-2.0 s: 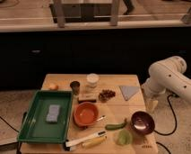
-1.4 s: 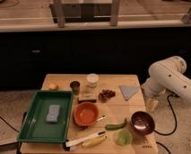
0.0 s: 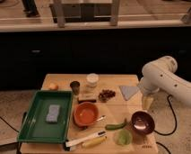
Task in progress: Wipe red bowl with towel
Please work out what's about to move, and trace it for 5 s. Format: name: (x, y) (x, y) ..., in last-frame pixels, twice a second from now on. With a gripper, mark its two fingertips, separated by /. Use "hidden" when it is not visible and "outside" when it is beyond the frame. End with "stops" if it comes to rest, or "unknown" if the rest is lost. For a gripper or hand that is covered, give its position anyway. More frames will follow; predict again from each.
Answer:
robot's right gripper: (143, 107)/(136, 86) (140, 105)/(134, 85) (139, 104)/(132, 84) (138, 103)/(132, 84) (137, 101)/(131, 83) (137, 100)/(131, 82) (136, 98)/(130, 81) (136, 98)/(129, 81) (136, 98)/(129, 82) (136, 98)/(128, 82) (136, 99)/(128, 84)

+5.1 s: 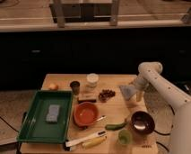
robot's right gripper: (136, 99)/(128, 84) (136, 100)/(127, 85) (136, 101)/(127, 86) (136, 101)/(127, 86) (135, 102)/(127, 87) stops

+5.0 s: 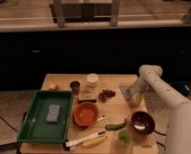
robot's right gripper: (135, 103)/(127, 88) (135, 103)/(126, 88) (135, 103)/(126, 88) (134, 103)/(127, 89) (133, 101)/(128, 92) (131, 97)/(130, 95) (133, 96)/(132, 95) (134, 98)/(132, 94) (134, 100)/(131, 94) (137, 103)/(129, 88) (137, 102)/(128, 87)

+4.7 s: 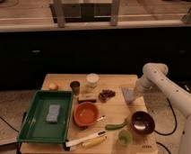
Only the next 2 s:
robot's right gripper: (138, 103)/(129, 87) (137, 102)/(128, 87) (135, 102)/(126, 87) (133, 101)/(126, 90) (131, 97)/(129, 94)

